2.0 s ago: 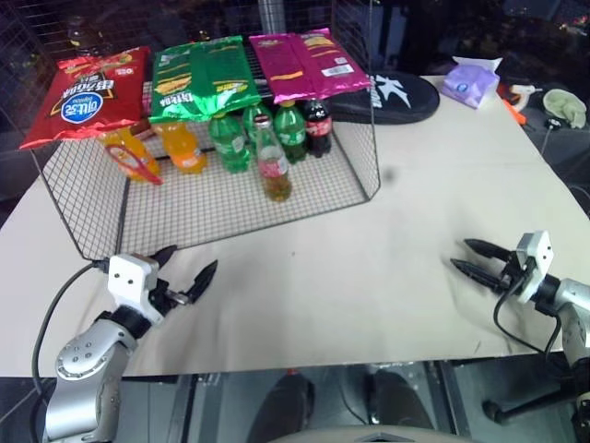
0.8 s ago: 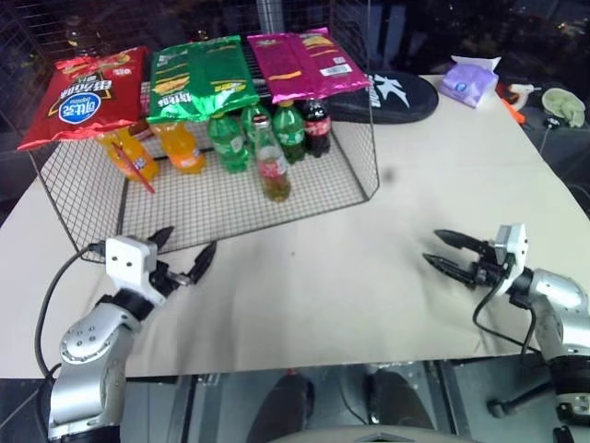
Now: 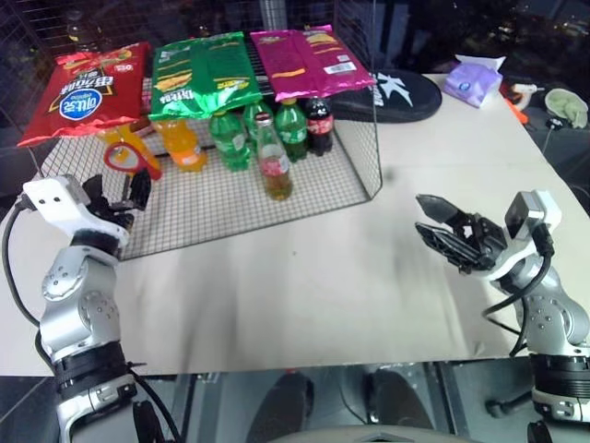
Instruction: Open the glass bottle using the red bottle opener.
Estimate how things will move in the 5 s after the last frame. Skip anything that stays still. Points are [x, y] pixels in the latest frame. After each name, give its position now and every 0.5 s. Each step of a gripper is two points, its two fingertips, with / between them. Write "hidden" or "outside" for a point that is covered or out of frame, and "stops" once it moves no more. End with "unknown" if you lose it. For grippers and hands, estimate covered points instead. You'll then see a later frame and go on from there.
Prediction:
red bottle opener: [131, 161] [126, 158] [130, 160] [140, 164] [178, 179] [280, 206] [313, 209] [316, 209] [321, 206] stops
left gripper: [100, 174]/[145, 169] [114, 148]/[145, 145] [128, 151]/[136, 149] [138, 154]/[145, 153] [180, 169]/[186, 170] [287, 194]/[292, 197] [316, 197]/[323, 201] [321, 197]/[327, 202] [326, 194]/[332, 197] [325, 192]/[331, 195] [323, 190]/[330, 193]
right gripper: [415, 224]/[417, 196] [412, 226]/[416, 197] [412, 226]/[417, 198] [407, 225]/[414, 199] [394, 224]/[404, 202] [334, 227]/[349, 208] [306, 248]/[323, 228] [301, 245]/[314, 227] [308, 237]/[317, 227] [298, 249]/[308, 234] [292, 245]/[304, 234]

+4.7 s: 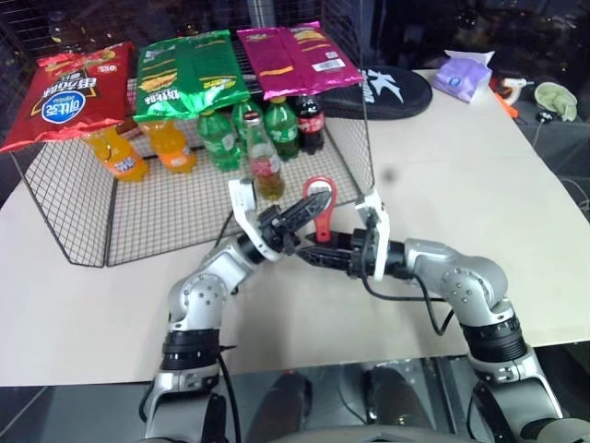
red bottle opener: [321, 207] [319, 205] [316, 202] [313, 200] [317, 202] [321, 204] [341, 203] [376, 195] [414, 185] [437, 179] [435, 179]
left gripper: [324, 191]/[331, 194] [323, 190]/[329, 192] [319, 187]/[326, 190] [316, 184]/[323, 186] [315, 190]/[326, 195] [312, 192]/[328, 197] [295, 193]/[307, 200] [274, 175]/[294, 185] [254, 152]/[286, 166] [247, 137]/[283, 153] [257, 145]/[294, 158]
right gripper: [295, 252]/[305, 236] [290, 241]/[302, 232] [289, 237]/[300, 232] [291, 238]/[297, 233] [299, 236]/[304, 230] [304, 236]/[310, 231] [325, 233]/[330, 228] [360, 221]/[366, 217] [398, 208]/[404, 204] [420, 199]/[428, 195] [418, 198]/[426, 195]

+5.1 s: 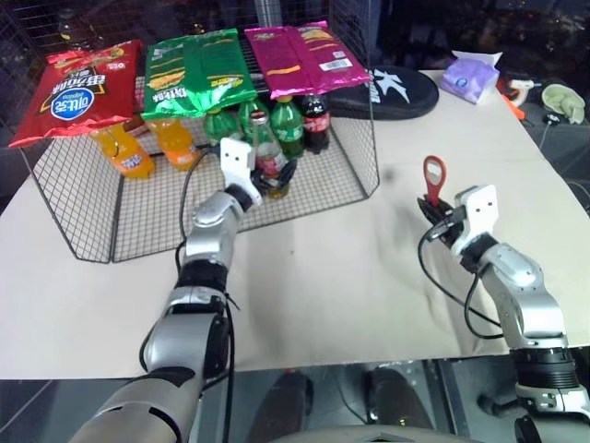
red bottle opener: [434, 179] [431, 181] [427, 176] [425, 175] [424, 176] [422, 176] [421, 176] [419, 176] [416, 178] [371, 179] [329, 185]
glass bottle: [269, 160] [271, 160] [273, 194] [283, 216] [288, 226] stops
red metal bottle cap: [258, 115] [259, 116] [257, 151] [270, 175] [279, 188] [278, 193] [278, 194] [279, 194] [281, 195] stops
left gripper: [259, 148]/[296, 160] [261, 150]/[294, 159] [264, 186]/[302, 197] [272, 207]/[313, 221] [276, 210]/[319, 229] [274, 202]/[316, 226] [271, 193]/[312, 220] [271, 193]/[310, 221] [274, 200]/[301, 214] [276, 199]/[299, 212] [278, 197]/[299, 211]
right gripper: [418, 198]/[425, 195] [415, 200]/[422, 196] [412, 194]/[419, 190] [409, 193]/[417, 189] [408, 194]/[415, 190] [407, 194]/[414, 190] [406, 194]/[413, 190] [404, 195]/[411, 191] [401, 197]/[408, 192] [364, 194]/[373, 187] [331, 195]/[336, 185]

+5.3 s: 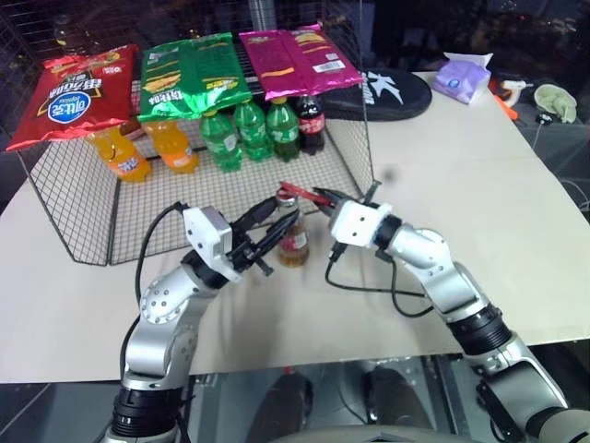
red bottle opener: [304, 193] [299, 192] [298, 187] [298, 182] [300, 169] [309, 152] [334, 148] [335, 149] [346, 172] [358, 196] [357, 233]
red metal bottle cap: [286, 193] [285, 193] [287, 191] [289, 188] [283, 192] [269, 205] [270, 226] [279, 316] [275, 319] [271, 323] [269, 326]
left gripper: [278, 197]/[299, 210] [277, 196]/[299, 209] [279, 195]/[299, 207] [281, 193]/[300, 206] [280, 193]/[300, 205] [279, 193]/[299, 205] [277, 192]/[299, 205] [271, 196]/[299, 210] [258, 211]/[288, 233] [245, 226]/[278, 255] [217, 238]/[253, 270]
right gripper: [313, 200]/[313, 187] [312, 198]/[309, 181] [311, 184]/[308, 169] [311, 167]/[307, 154] [315, 150]/[310, 137] [328, 142]/[323, 123] [349, 154]/[346, 134] [349, 156]/[347, 137] [353, 186]/[354, 169] [356, 217]/[362, 201] [369, 246]/[383, 222]

